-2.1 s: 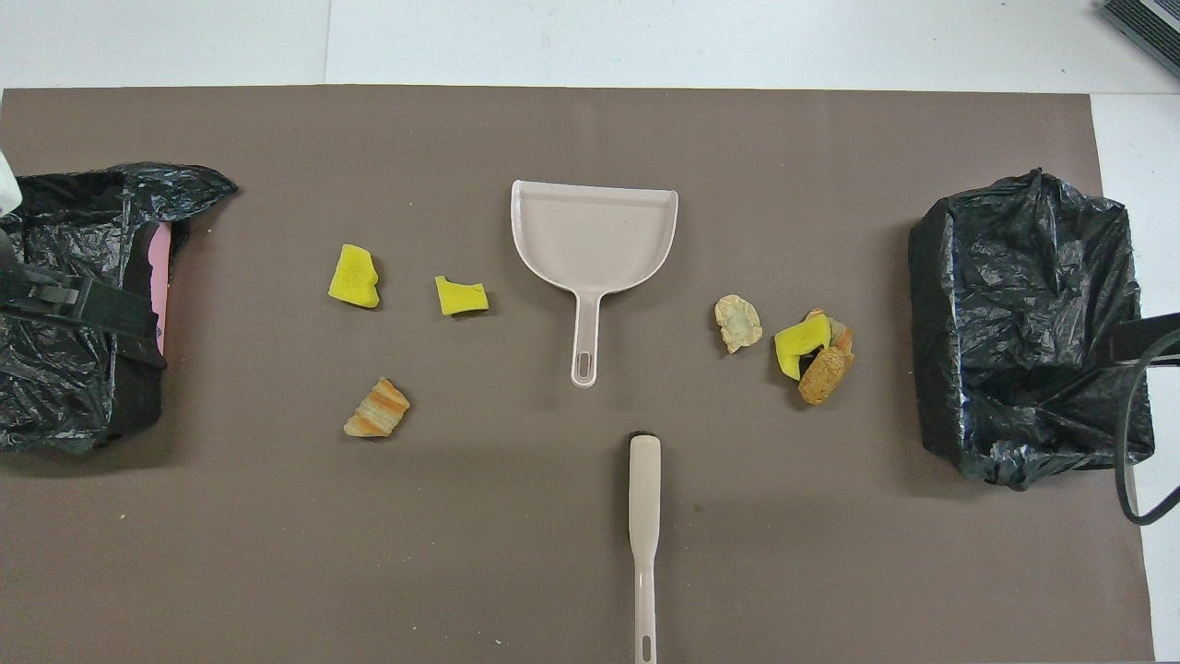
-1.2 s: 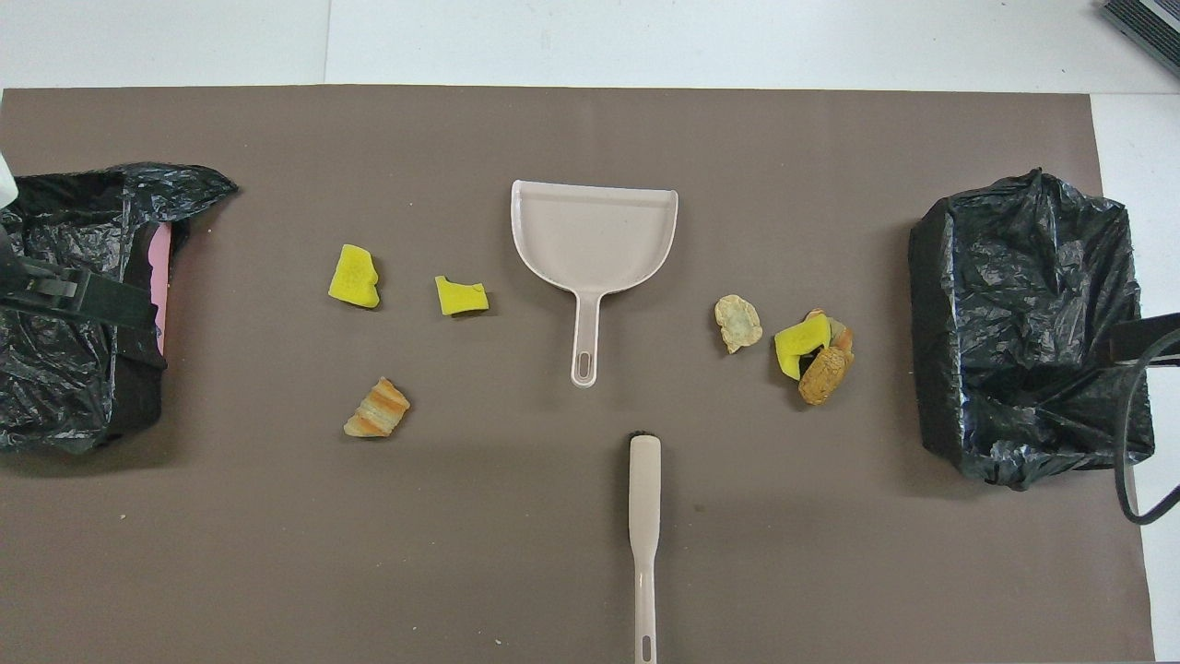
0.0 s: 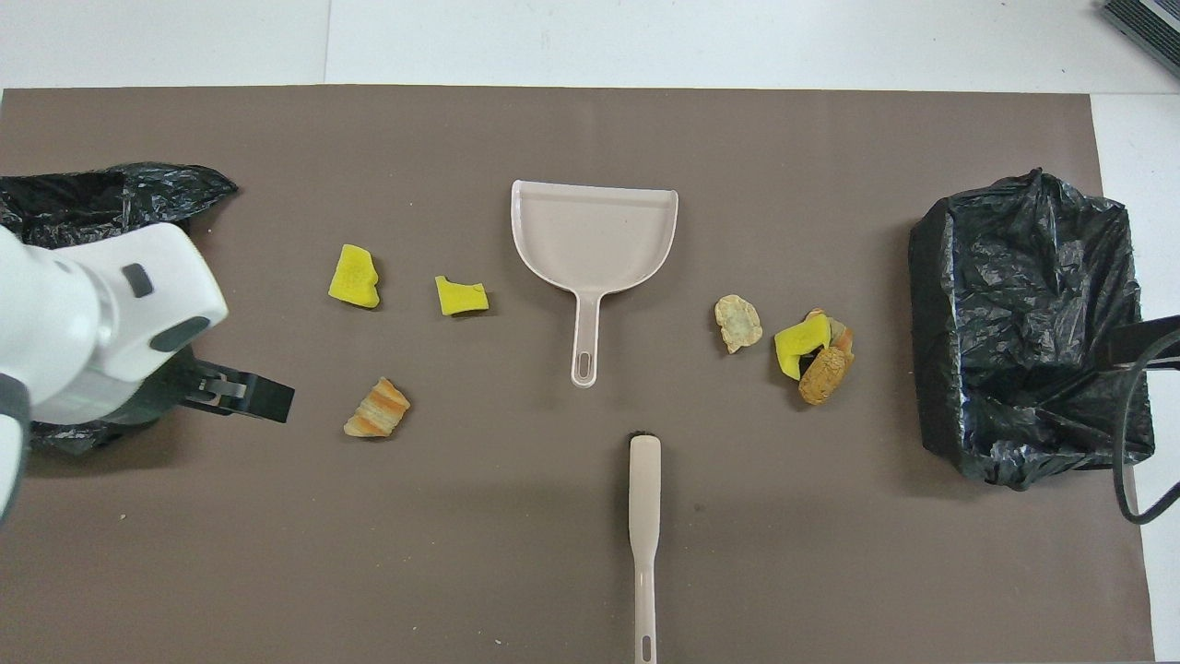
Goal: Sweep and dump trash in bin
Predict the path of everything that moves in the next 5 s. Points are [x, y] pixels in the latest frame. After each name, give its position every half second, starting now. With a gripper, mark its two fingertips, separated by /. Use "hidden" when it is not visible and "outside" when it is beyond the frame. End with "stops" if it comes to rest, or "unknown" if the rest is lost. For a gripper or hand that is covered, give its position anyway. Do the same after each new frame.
beige hand brush: [643, 548] [643, 548] [643, 548] [643, 548] [643, 548] [643, 548] [614, 532] [539, 523] [470, 460] [418, 366] [322, 312]
robot's left gripper: [277, 404]/[178, 385] [490, 485]/[397, 466] [611, 560]/[526, 542] [680, 581]/[606, 568] [684, 605]/[614, 590] [681, 623]/[630, 611] [628, 597]/[607, 595] [551, 600]/[528, 599] [480, 508]/[458, 511] [447, 424]/[426, 427] [326, 365]/[304, 367]
robot's right gripper: outside/[1113, 356] outside/[1112, 356] outside/[1103, 376] outside/[1106, 378] outside/[1107, 379] outside/[1106, 380] outside/[1105, 380] outside/[1087, 382] [1019, 362]/[920, 352] [780, 310]/[706, 288] [667, 337]/[599, 320]

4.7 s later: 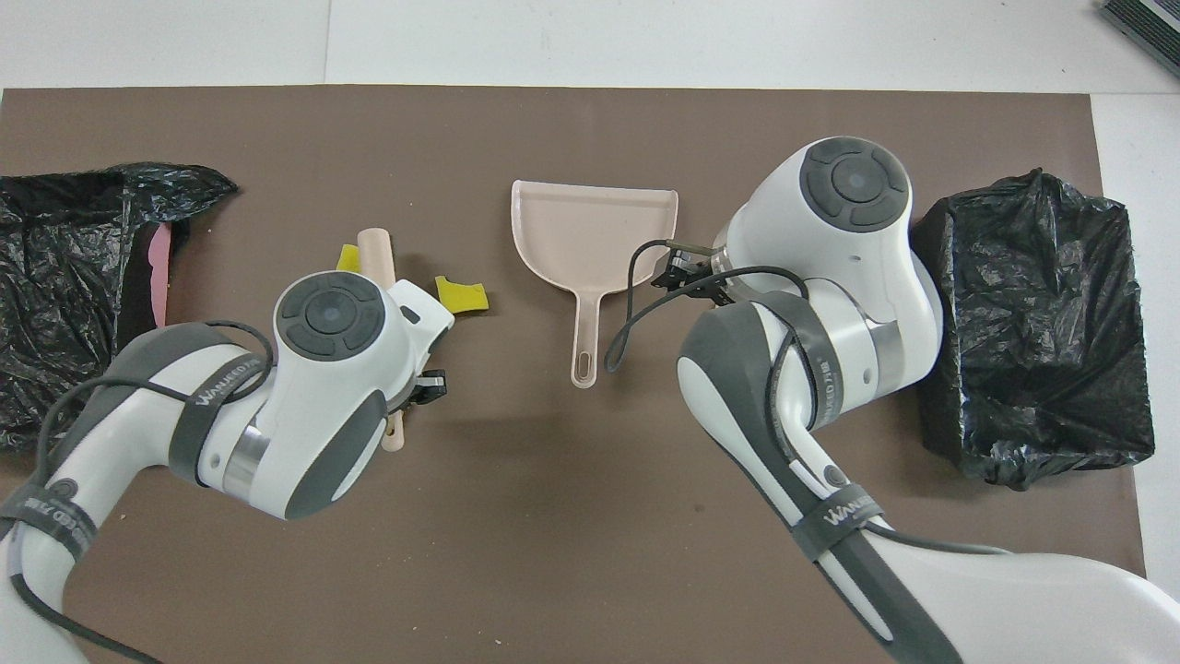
beige dustpan: [592, 255] [592, 255] [592, 256] [590, 252] [630, 247] [638, 319] [612, 366] [586, 379] stops
beige hand brush: [383, 339] [296, 301] [269, 303] [320, 322] [396, 348] [345, 372] [298, 425] [311, 453] [375, 430] [446, 425] [511, 432]
yellow sponge chunk: [354, 277] [354, 277] [354, 277] [393, 287] [471, 324] [475, 337] [467, 340] [459, 337] [464, 322] [531, 336] [581, 346]
small yellow sponge piece: [461, 295] [461, 295] [461, 295] [464, 297] [516, 332] [520, 340] [510, 341] [499, 338] [502, 331] [571, 338] [613, 344]
striped croissant piece: hidden [378, 409] [378, 409] [378, 409] [378, 409] [378, 409] [378, 409] [380, 408] [418, 382] [487, 371] [563, 385]
robot's left gripper: [405, 400]/[383, 403] [299, 350]/[277, 351] [252, 369]/[231, 365] [300, 381]/[280, 375] [365, 401]/[349, 389] [316, 440]/[295, 429] [307, 491]/[282, 492] [342, 512]/[320, 522] [399, 475]/[379, 479] [445, 481]/[425, 478] [506, 501]/[486, 493]
robot's right gripper: [747, 309]/[675, 288] [643, 342]/[575, 329] [633, 336]/[567, 329] [614, 333]/[590, 332] [696, 314]/[674, 327] [748, 365]/[737, 389] [715, 372]/[711, 395] [689, 381]/[686, 405] stops

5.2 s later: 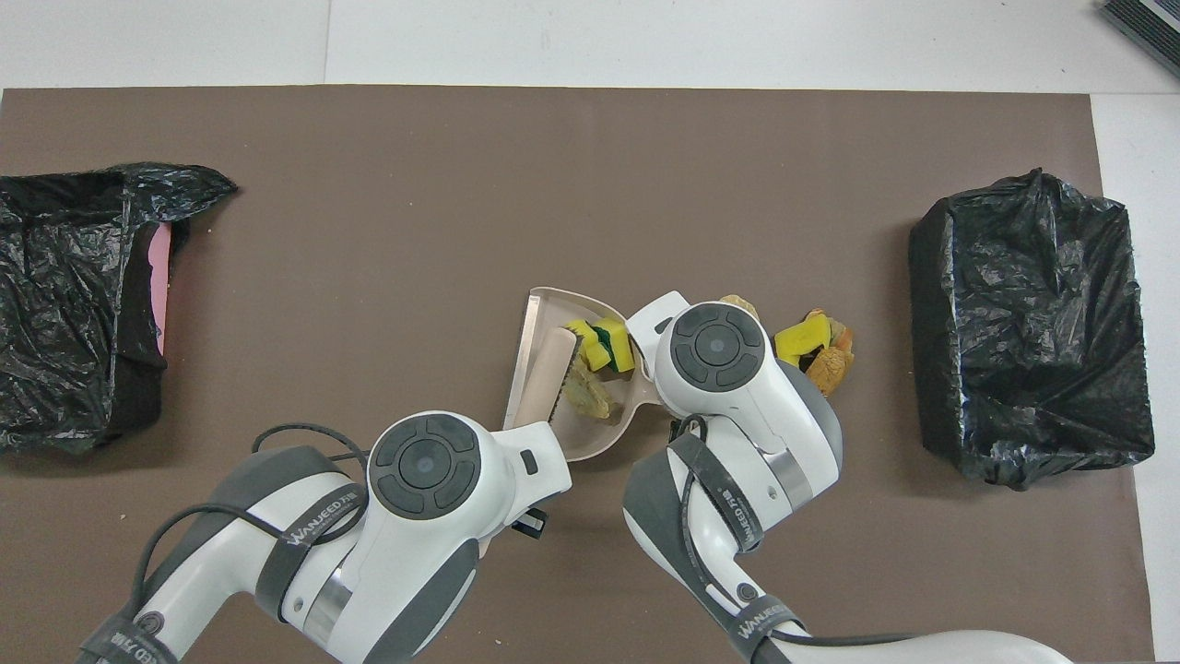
beige dustpan: [583, 376] [590, 369] [650, 332] [843, 306] [1094, 346] [1125, 342] [1145, 342] [1155, 343] [1089, 325] [905, 290] [747, 265]
beige hand brush: [529, 433] [476, 445] [488, 479] [560, 558] [575, 588] stops
yellow sponge chunk: [588, 345] [596, 336] [661, 297] [849, 264] [1083, 300] [1033, 312] [992, 314] [977, 308] [977, 308] hidden hidden
small yellow sponge piece: [616, 343] [625, 337] [691, 303] [889, 270] [1123, 288] [1047, 290] [990, 285] [973, 277] [973, 277] hidden hidden
striped croissant piece: [586, 389] [594, 383] [654, 345] [847, 327] [1105, 359] [1054, 369] [1029, 389] [1038, 409] [1038, 409] hidden hidden
robot's left gripper: [506, 508]/[486, 500] [454, 518]/[432, 515] [502, 544]/[480, 546] [582, 632]/[561, 634] [594, 662]/outside [598, 662]/[575, 662] [621, 638]/[555, 646] [578, 472]/[501, 475] [379, 312]/[291, 303] [248, 278]/[151, 268] [158, 301]/[51, 288]
robot's right gripper: [690, 382]/[686, 406] [692, 383]/[687, 406] [766, 353]/[758, 377] [1003, 342]/[994, 370] outside outside outside outside outside [1009, 376]/[980, 398] [787, 365]/[758, 372]

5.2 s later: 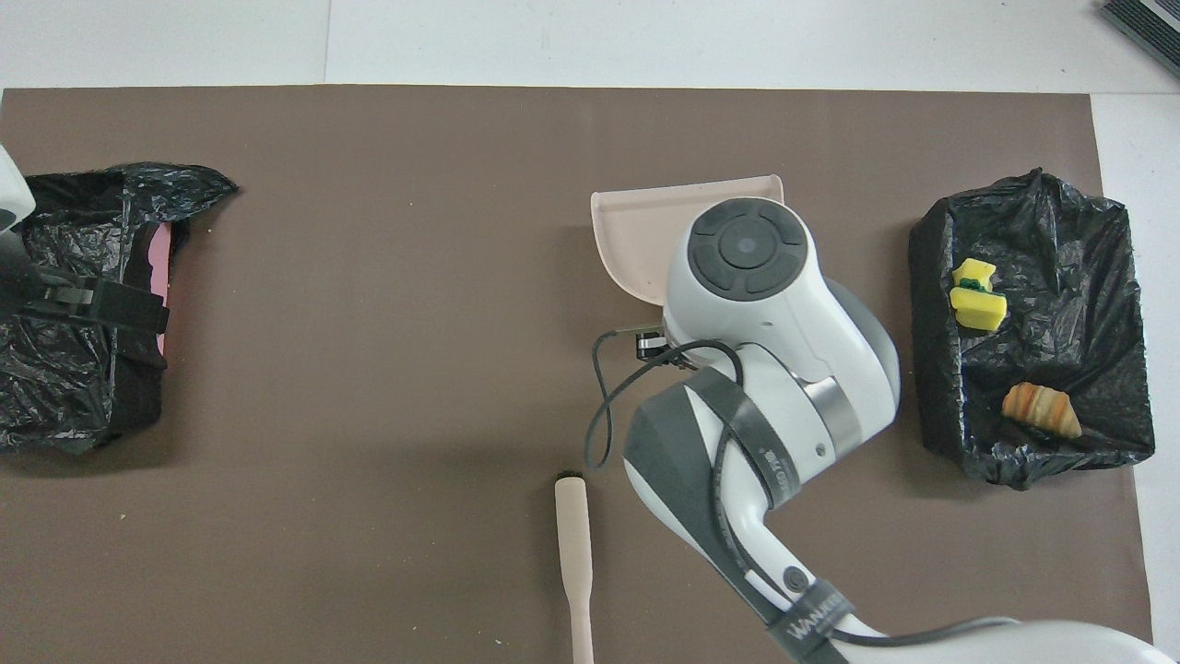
beige dustpan: [693, 260] [575, 245] [561, 245] stops
beige hand brush: [575, 587] [575, 587] [575, 587] [575, 587] [575, 587] [575, 587] [575, 587] [599, 577] [708, 521] [840, 417] [881, 367]
robot's left gripper: [154, 318]/[48, 305] [137, 327]/[31, 315] [132, 336]/[25, 323] [133, 347]/[27, 334] [133, 348]/[27, 335] [133, 348]/[27, 335] [272, 317]/[174, 295] [491, 321]/[409, 303] [583, 331]/[511, 317] [583, 331]/[515, 318] [588, 324]/[522, 315]
robot's right gripper: [713, 354]/[686, 356] [582, 332]/[557, 331] [571, 324]/[541, 322] [596, 374]/[518, 371] [610, 586]/[530, 592] [631, 649]/[556, 656] [613, 652]/[566, 657] [597, 650]/[577, 651] [734, 591]/[712, 590] [900, 456]/[879, 461] [917, 417]/[897, 424]

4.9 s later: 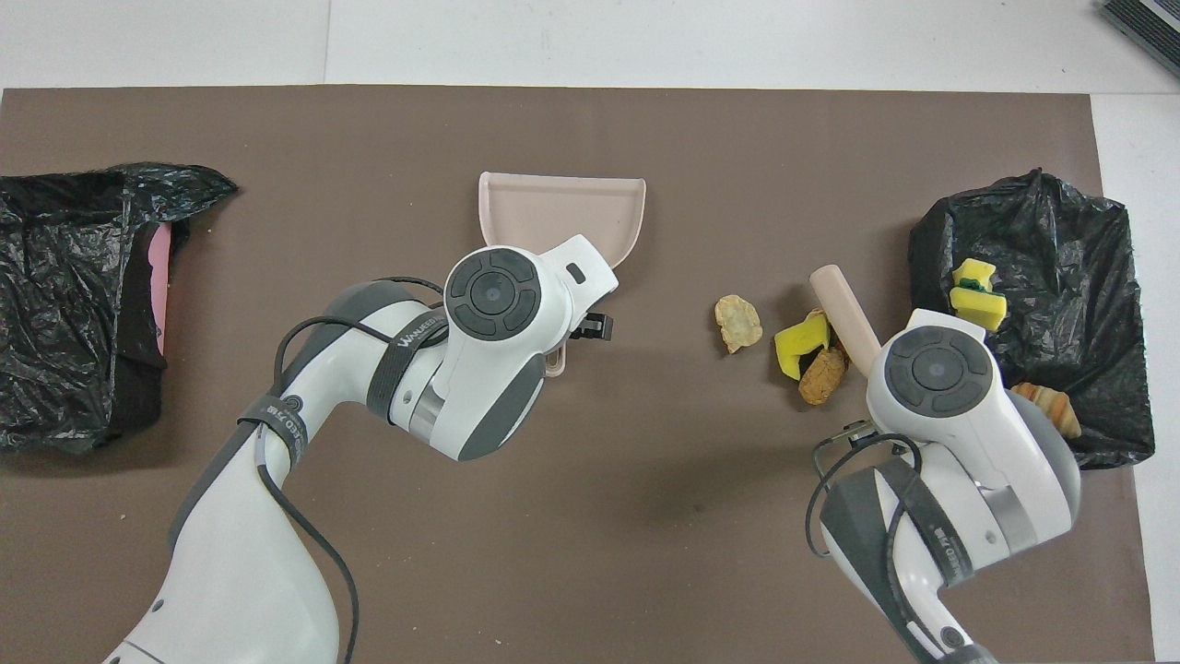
beige dustpan: [560, 245] [562, 244] [565, 242] [538, 274] [539, 310] [545, 338] [547, 347] stops
beige hand brush: [878, 365] [889, 380] [815, 403] [826, 416] [825, 440] [707, 430] [609, 408] [698, 374] [697, 354] [699, 388] [777, 438]
pale bread piece: [737, 323] [735, 323] [718, 323] [711, 323] [706, 320] [673, 307] [651, 302] [653, 301] [631, 310] [599, 331] [572, 356]
notched yellow sponge piece: [800, 343] [791, 351] [742, 366] [729, 372] [714, 367] [638, 353] [532, 344] stops
brown nugget: [822, 374] [818, 382] [767, 423] [760, 455] [758, 449] [750, 452] hidden [750, 454] stops
small striped bread piece: [833, 336] [816, 334] [756, 337] [750, 345] [740, 343] [665, 333] [547, 314] stops
robot's left gripper: [588, 324]/[521, 316] [574, 324]/[539, 319] [553, 326]/[531, 319] [453, 332]/[438, 312] [443, 345]/[436, 323] [452, 367]/[448, 344] [453, 375]/[450, 352] stops
robot's right gripper: [916, 415]/[897, 423] [925, 428]/[906, 434] [840, 452]/[822, 457] [871, 463]/[851, 466] [857, 496]/[837, 498] [727, 486]/[709, 487] [598, 467]/[580, 464] [747, 441]/[725, 442] [736, 369]/[718, 376] [637, 432]/[619, 435] [797, 511]/[774, 510]

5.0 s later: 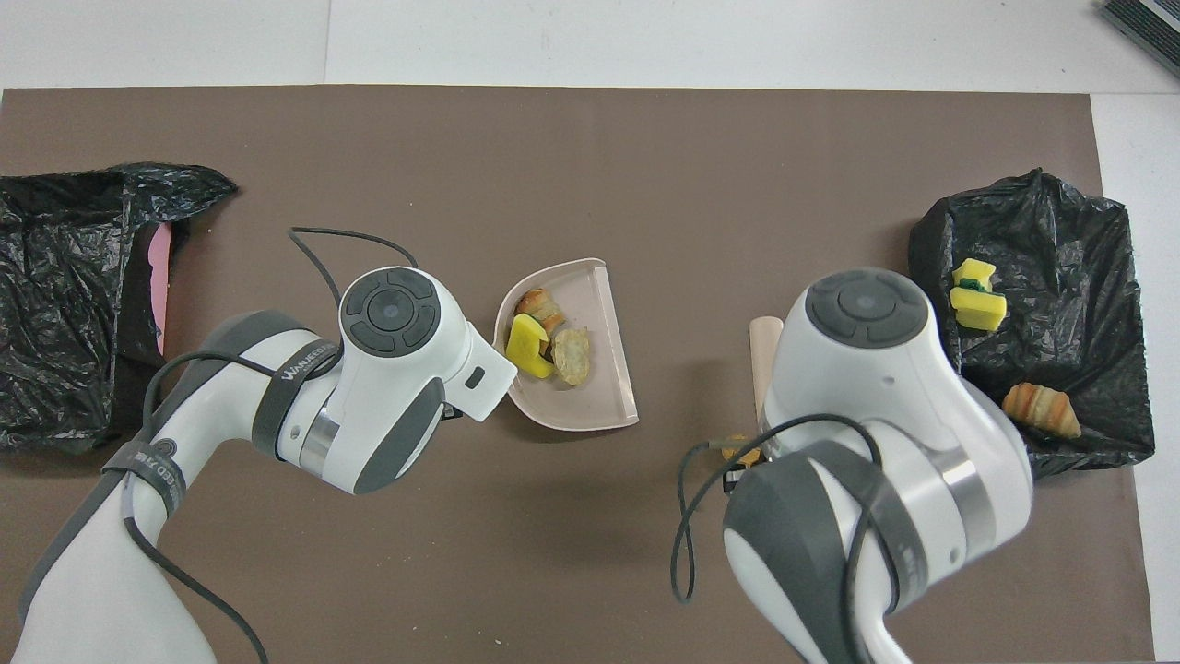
beige dustpan: [551, 349] [584, 385] [581, 400] [569, 402] [539, 393] [462, 376] [319, 345] [135, 317] [26, 306] hidden hidden
beige hand brush: [778, 439] [828, 526] [723, 508] [651, 480] [665, 448] [721, 447] [675, 491] [627, 528] [616, 537] stops
pale bread piece: [572, 356] [607, 391] [602, 405] [588, 407] [557, 400] [481, 382] [341, 354] [154, 325] hidden hidden [4, 393]
notched yellow sponge piece: [527, 345] [562, 376] [559, 390] [547, 391] [517, 380] [439, 361] [292, 334] [102, 322] hidden hidden hidden
brown nugget: [750, 454] [750, 454] [664, 456] [603, 452] [582, 440] [500, 420] [370, 397] [200, 358] [64, 327] [24, 342] [37, 390]
small striped bread piece: [540, 312] [579, 343] [577, 356] [566, 357] [538, 347] [464, 330] [324, 302] [126, 280] hidden hidden hidden
robot's left gripper: [454, 377]/[451, 354] [487, 399]/[486, 375] [482, 413]/[482, 390] [472, 416]/[471, 393] [438, 401]/[439, 377] [366, 379]/[368, 355] [198, 369]/[198, 343] outside outside outside outside
robot's right gripper: [799, 515]/[775, 514] [846, 594]/[824, 593] [759, 557]/[741, 559] [621, 550]/[603, 551] [675, 512]/[654, 514] [756, 518]/[733, 519] [693, 560]/[671, 560] [629, 596]/[608, 596] [632, 597]/[612, 597] [646, 574]/[590, 573] [740, 451]/[665, 441]

